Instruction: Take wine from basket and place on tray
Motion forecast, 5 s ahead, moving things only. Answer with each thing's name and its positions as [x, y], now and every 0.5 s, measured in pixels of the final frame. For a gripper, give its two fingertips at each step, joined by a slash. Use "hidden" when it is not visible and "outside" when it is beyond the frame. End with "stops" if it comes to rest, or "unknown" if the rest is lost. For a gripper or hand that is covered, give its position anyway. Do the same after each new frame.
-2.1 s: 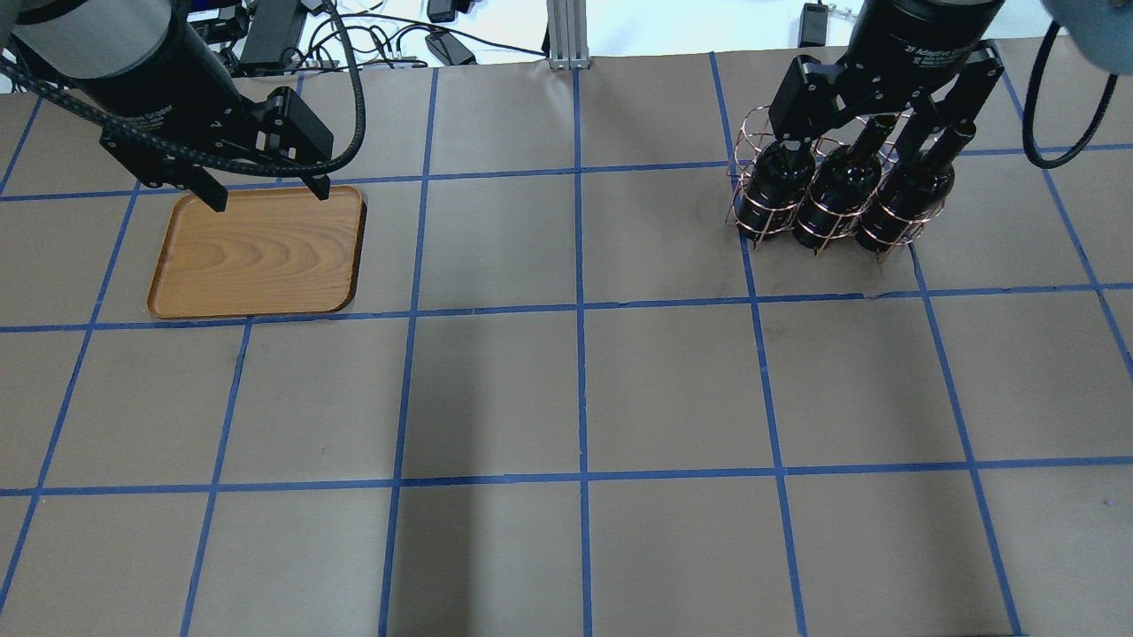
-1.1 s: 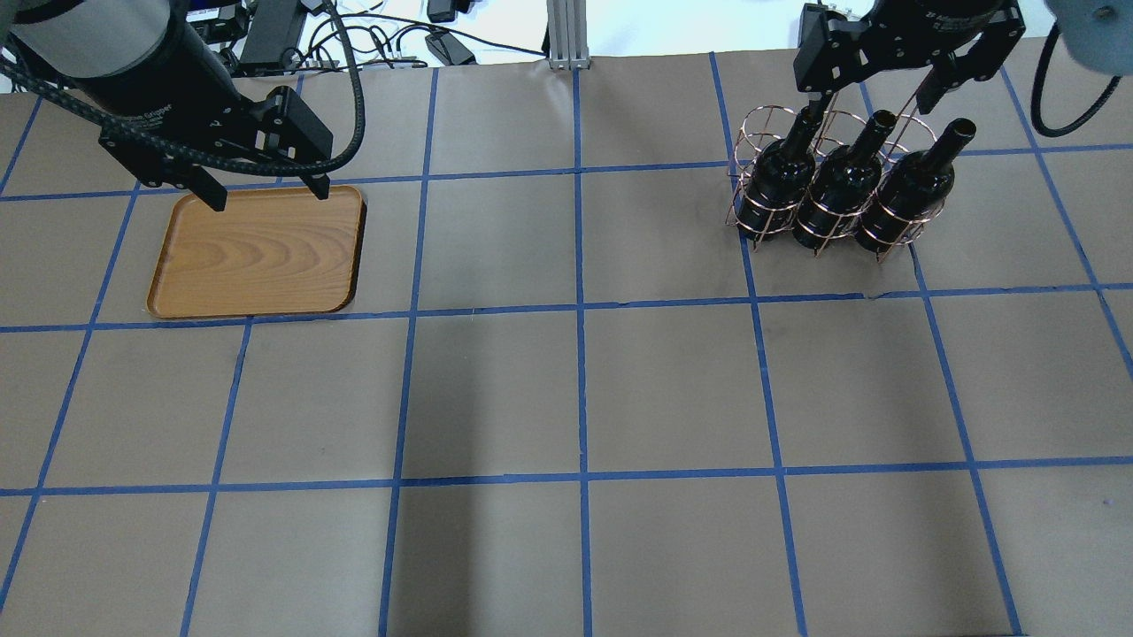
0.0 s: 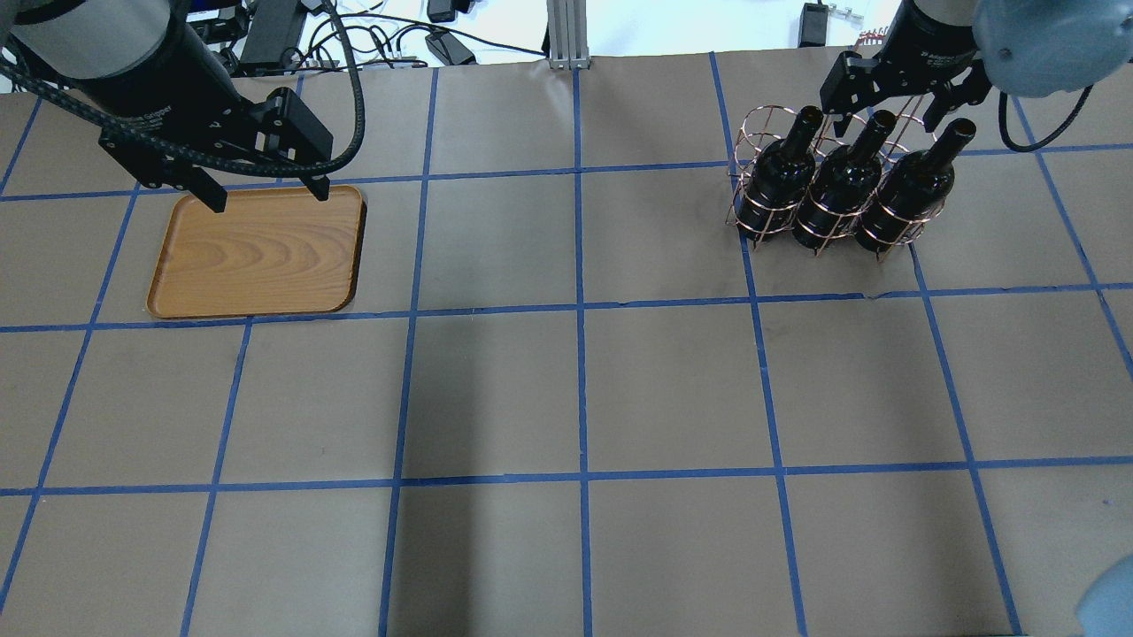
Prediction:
dark wine bottle: [841, 184] [841, 184] [841, 184] [841, 184] [841, 184] [841, 184] [841, 184] [841, 184] [846, 176] [819, 180] [763, 198]
robot's right gripper: [843, 128]/[927, 124] [838, 136]/[918, 132] [839, 128]/[917, 125] [847, 132]/[923, 132] [844, 142]/[911, 143] [843, 147]/[903, 148] [848, 150]/[893, 151] [854, 151]/[887, 151] [860, 145]/[886, 145] [883, 106]/[911, 106] [912, 67]/[947, 66]

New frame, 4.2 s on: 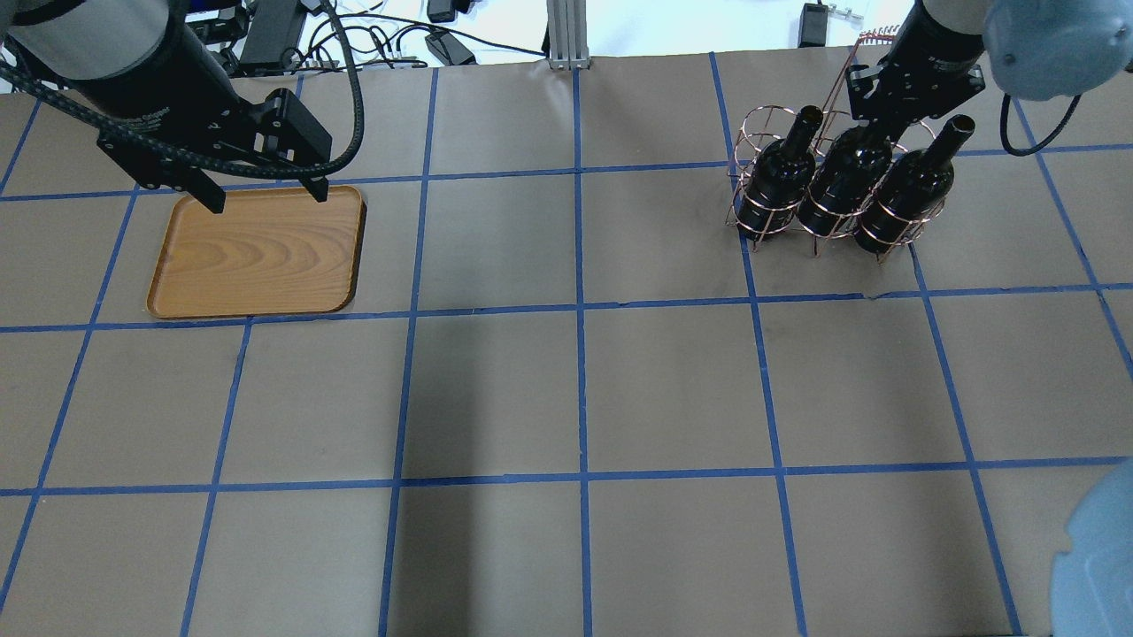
dark wine bottle: [850, 170] [794, 188] [738, 206] [682, 225] [582, 270] [525, 315] [515, 339] [511, 353] [510, 360] stops
robot's left gripper: [225, 204]/[320, 193] [225, 204]/[320, 193] [225, 204]/[320, 193] [221, 204]/[316, 193] [209, 205]/[305, 196] [202, 203]/[299, 194] [179, 196]/[275, 184] [183, 197]/[278, 184] [183, 197]/[279, 184] [188, 200]/[284, 185] [275, 215]/[367, 196]
robot's right gripper: [867, 132]/[893, 132] [900, 80]/[931, 79] [881, 86]/[918, 86] [686, 172]/[722, 176] [549, 232]/[579, 238] [502, 280]/[528, 286] [489, 311]/[516, 318] [481, 329]/[508, 336] [473, 328]/[516, 337] [507, 245]/[591, 254] [670, 165]/[767, 165]

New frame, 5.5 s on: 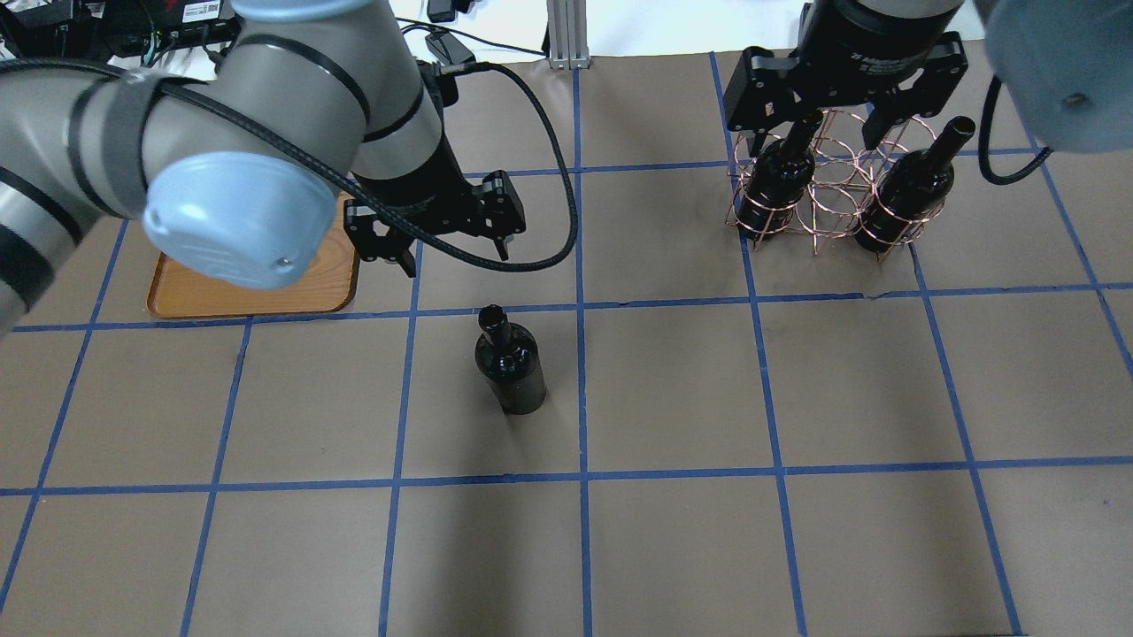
dark wine bottle: [510, 363] [510, 363] [510, 363] [510, 363] [510, 357] [441, 282] [333, 201] [247, 191] [221, 199] [225, 221] [227, 228]
robot's left gripper: [412, 268]/[496, 252] [446, 292]/[527, 280] [453, 316]/[533, 305] [464, 329]/[534, 319] [484, 330]/[513, 326] [444, 264]/[472, 261] [285, 164]/[313, 164] [172, 149]/[198, 150] [165, 166]/[189, 166] [152, 174]/[196, 174] [121, 149]/[196, 150]
robot's right gripper: [754, 148]/[861, 142] [763, 144]/[866, 145] [772, 158]/[873, 150] [780, 186]/[883, 176] [775, 200]/[876, 191] [774, 201]/[874, 193] [774, 201]/[874, 193] [772, 201]/[871, 193] [771, 198]/[870, 189] [770, 210]/[867, 202] [769, 211]/[866, 202]

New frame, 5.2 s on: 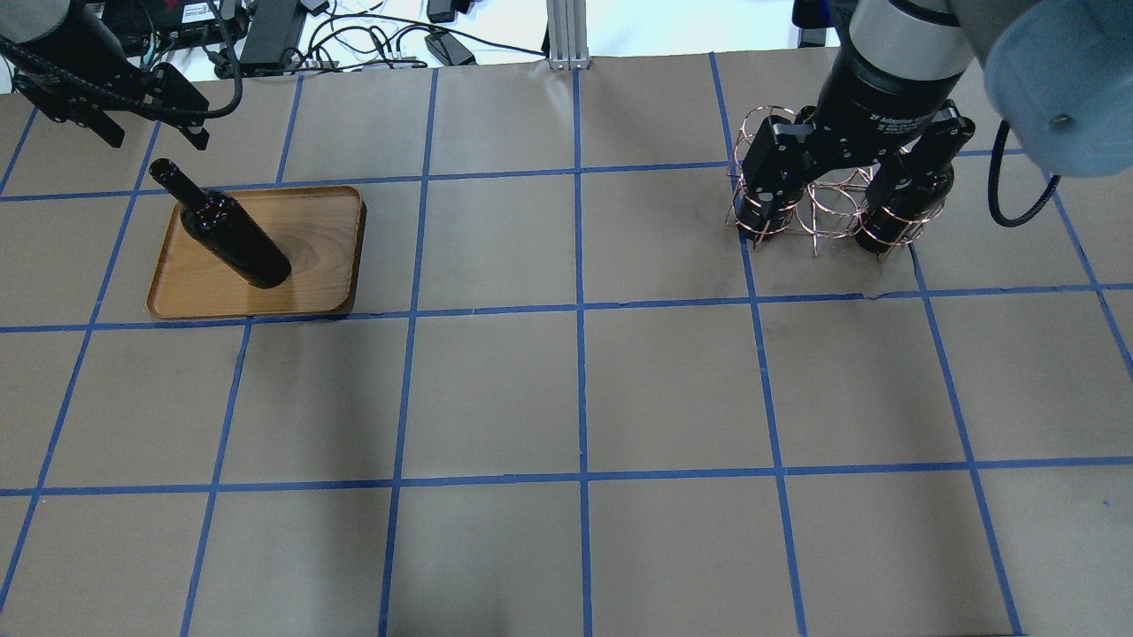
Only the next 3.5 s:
robot's left gripper: [121, 140]/[201, 142] [180, 157]/[272, 155] [215, 211]/[307, 205] [218, 207]/[311, 194] [214, 203]/[307, 189] [205, 183]/[300, 172] stops

